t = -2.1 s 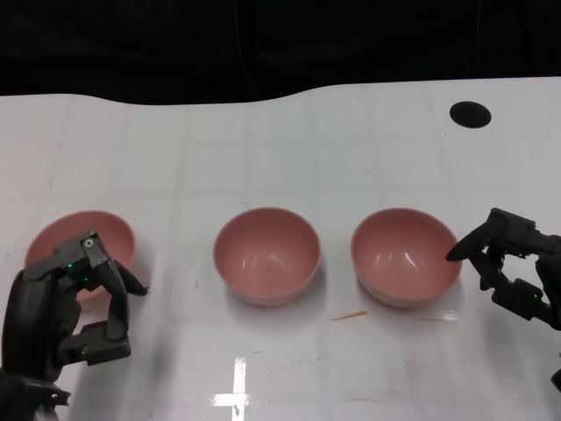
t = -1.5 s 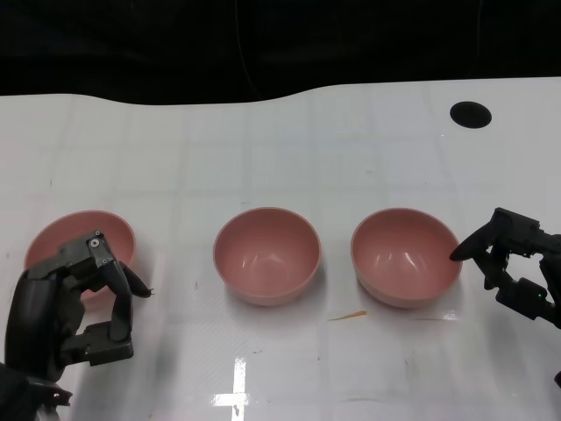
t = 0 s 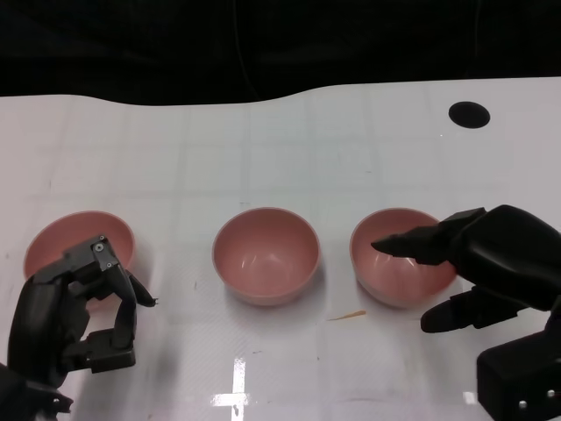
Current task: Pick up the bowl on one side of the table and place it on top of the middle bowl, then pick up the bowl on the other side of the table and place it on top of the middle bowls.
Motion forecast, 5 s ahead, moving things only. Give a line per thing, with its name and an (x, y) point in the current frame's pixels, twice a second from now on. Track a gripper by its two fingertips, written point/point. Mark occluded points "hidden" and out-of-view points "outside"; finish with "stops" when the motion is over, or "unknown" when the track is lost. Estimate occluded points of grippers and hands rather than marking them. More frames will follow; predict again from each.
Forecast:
left gripper: (129, 299)/(155, 303) (128, 299)/(154, 303) (128, 298)/(154, 302) (129, 297)/(155, 301) (129, 299)/(156, 303) (128, 299)/(155, 303) (129, 299)/(156, 304) (130, 299)/(157, 304) (130, 299)/(156, 306) (130, 301)/(150, 318) (130, 303)/(143, 328)
right gripper: (422, 325)/(371, 245) (413, 323)/(363, 253) (404, 322)/(356, 261) (395, 320)/(347, 263) (390, 318)/(342, 261) (404, 304)/(357, 249) (419, 310)/(376, 251) (414, 315)/(373, 256) (398, 315)/(358, 256) (389, 315)/(350, 258) (385, 319)/(349, 265)

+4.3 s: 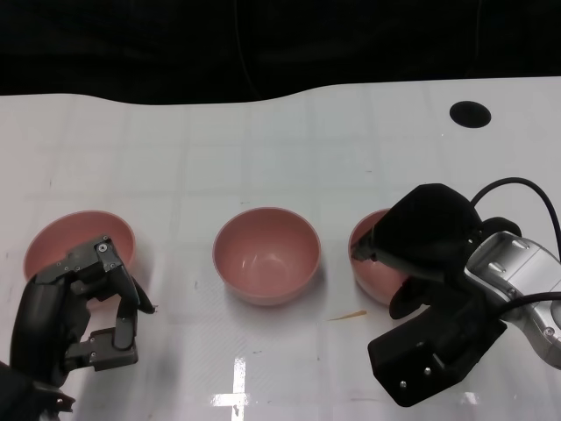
pink bowl: (404, 258) (398, 258) (397, 258) (389, 245) (385, 232) (393, 222) (398, 201) (378, 175) (331, 167) (286, 182) (270, 196)
left gripper: (130, 299)/(154, 310) (130, 303)/(143, 328) (130, 303)/(143, 329) (128, 303)/(141, 329) (127, 303)/(140, 329) (127, 303)/(140, 330) stops
right gripper: (391, 313)/(352, 254) (386, 318)/(348, 262) (384, 321)/(351, 268) (383, 305)/(357, 265) (382, 290)/(363, 260) (381, 274)/(367, 243) (380, 255)/(370, 225) (360, 236)/(353, 206) (321, 237)/(311, 210) (287, 257)/(274, 233) (275, 269)/(262, 244)

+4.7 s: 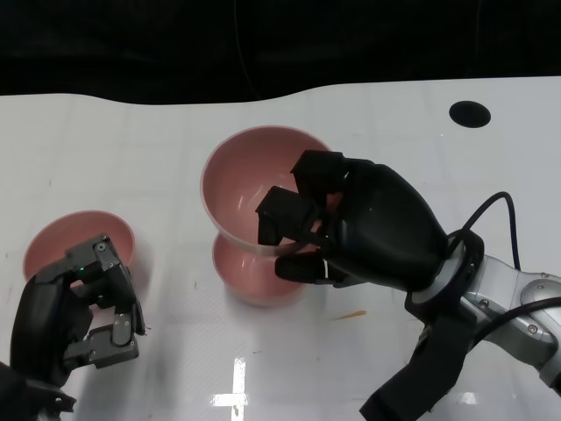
pink bowl: (270, 190) (270, 199) (271, 208) (271, 216) (270, 223) (268, 231) (264, 240) (266, 244) (265, 248) (268, 250) (271, 250)
left gripper: (130, 304)/(144, 332) (129, 304)/(144, 332) (129, 304)/(144, 332) (129, 305)/(144, 332) (130, 306)/(145, 333) (127, 305)/(141, 333) (121, 303)/(133, 331) (117, 299)/(129, 325) (117, 298)/(129, 324) stops
right gripper: (275, 267)/(262, 243) (275, 270)/(261, 245) (275, 274)/(261, 247) (274, 277)/(260, 250) (273, 284)/(259, 257) (271, 291)/(256, 265) (268, 300)/(252, 275) (269, 303)/(253, 280) (268, 308)/(253, 286) (271, 312)/(255, 289) (274, 311)/(258, 287)

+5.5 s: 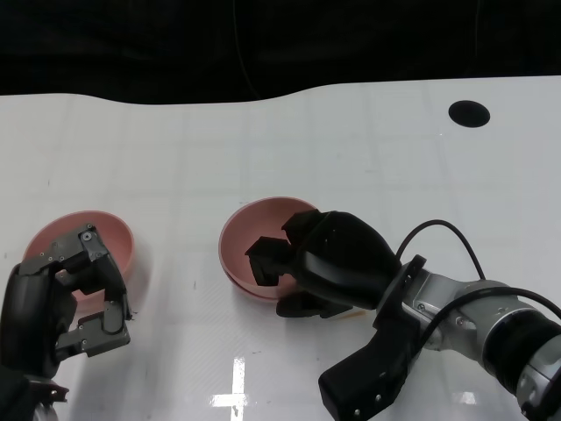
right gripper: (276, 309)/(260, 284) (274, 308)/(258, 285) (272, 307)/(255, 287) (269, 306)/(251, 288) (262, 301)/(239, 285) (264, 293)/(239, 277) (273, 279)/(245, 261) (290, 270)/(258, 243) (315, 253)/(283, 221) (351, 245)/(320, 214) (391, 246)/(360, 218)

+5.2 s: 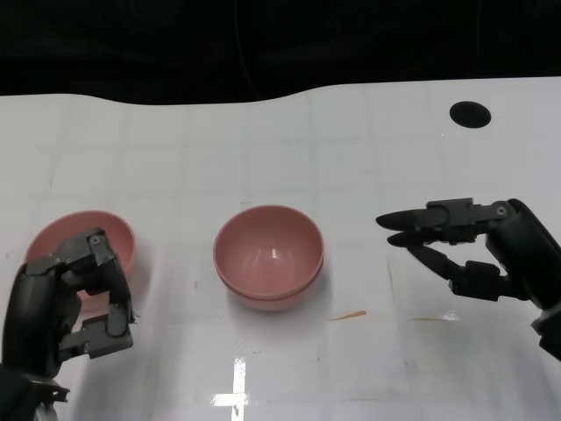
left gripper: (120, 296)/(133, 322) (119, 289)/(142, 304) (118, 282)/(151, 286) (139, 310)/(175, 270) (96, 325)/(128, 250) (91, 315)/(115, 235) (91, 314)/(106, 237) (105, 312)/(118, 239) (103, 316)/(117, 252) (97, 321)/(114, 262) (97, 316)/(117, 264)
right gripper: (408, 246)/(376, 220) (430, 254)/(400, 244) (452, 261)/(423, 268) (453, 264)/(424, 271) (450, 266)/(422, 273) stops

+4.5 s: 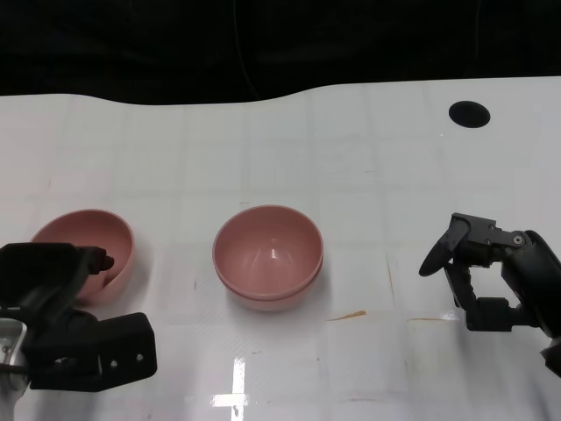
pink bowl: (80, 258) (80, 257) (80, 256) (84, 252) (91, 246) (95, 241) (105, 234) (122, 218) (141, 203) (171, 179) (195, 182)
left gripper: (97, 321)/(114, 262) (97, 316)/(117, 264) (97, 311)/(120, 265) (99, 305)/(118, 266) (103, 298)/(113, 264) (106, 292)/(115, 261) (115, 287)/(123, 256) (124, 273)/(134, 240) (139, 260)/(151, 227) (159, 236)/(175, 209) (177, 239)/(197, 212)

